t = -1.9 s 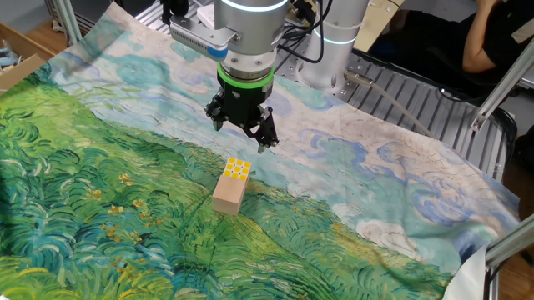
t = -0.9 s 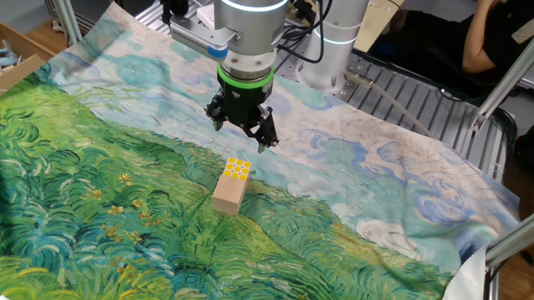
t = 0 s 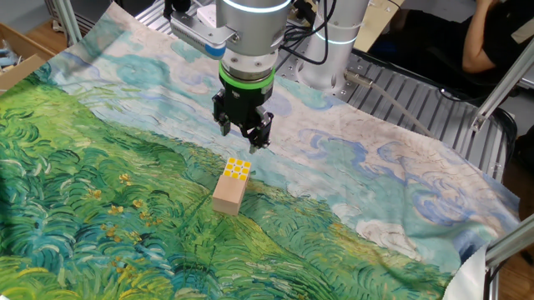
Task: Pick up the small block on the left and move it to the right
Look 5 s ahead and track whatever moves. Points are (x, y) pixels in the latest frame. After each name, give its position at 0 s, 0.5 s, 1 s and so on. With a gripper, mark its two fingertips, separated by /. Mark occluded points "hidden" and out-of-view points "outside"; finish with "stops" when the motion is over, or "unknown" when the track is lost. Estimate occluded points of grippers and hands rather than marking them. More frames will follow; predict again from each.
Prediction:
gripper: (255, 151)/(225, 131) (243, 146)/(236, 140) (239, 143)/(239, 143) (239, 143)/(239, 143) (239, 143)/(239, 143) (239, 143)/(239, 143) (241, 148)/(241, 148) (232, 156)/(232, 156) (230, 171)/(230, 171) (239, 177)/(222, 172) (240, 182)/(221, 176)

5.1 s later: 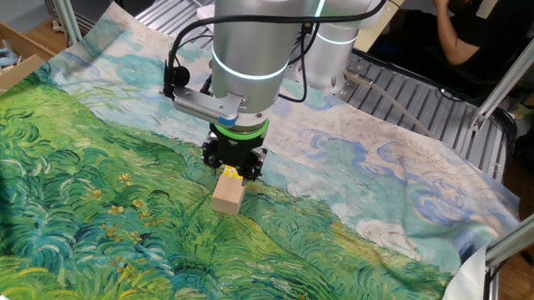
gripper: (242, 182)/(219, 174) (248, 185)/(213, 173) (248, 188)/(209, 175) (250, 193)/(208, 178) (246, 195)/(213, 183) (247, 194)/(213, 183) (247, 194)/(214, 182) (247, 195)/(213, 183) (246, 195)/(214, 182) (251, 195)/(210, 180) (251, 195)/(209, 179)

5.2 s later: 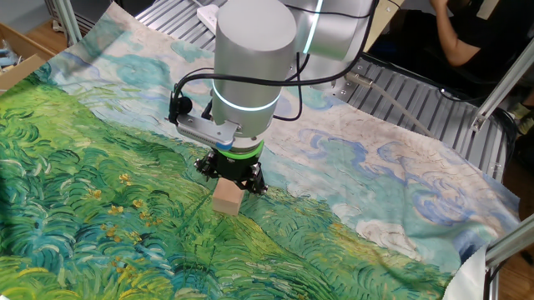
wooden block: (229, 195) (229, 195) (229, 195) (229, 195) (229, 195) (229, 195) (233, 195) (244, 194) (256, 193) (269, 194) (277, 196)
gripper: (251, 195)/(210, 179) (251, 196)/(210, 180) (250, 202)/(211, 187) (245, 202)/(216, 191) (242, 201)/(219, 192) (242, 201)/(219, 192) (248, 200)/(225, 191) (259, 200)/(235, 189) (273, 200)/(250, 188) (288, 203)/(265, 190) (292, 204)/(269, 191)

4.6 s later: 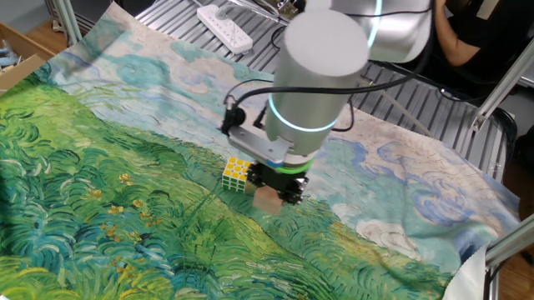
gripper: (284, 202)/(262, 189) (292, 204)/(269, 191) (288, 206)/(266, 193) (284, 205)/(262, 193) (285, 204)/(263, 192) (285, 204)/(263, 193) (285, 204)/(263, 192) (289, 206)/(260, 190) (298, 204)/(264, 184) (305, 201)/(266, 178) (308, 192)/(267, 168)

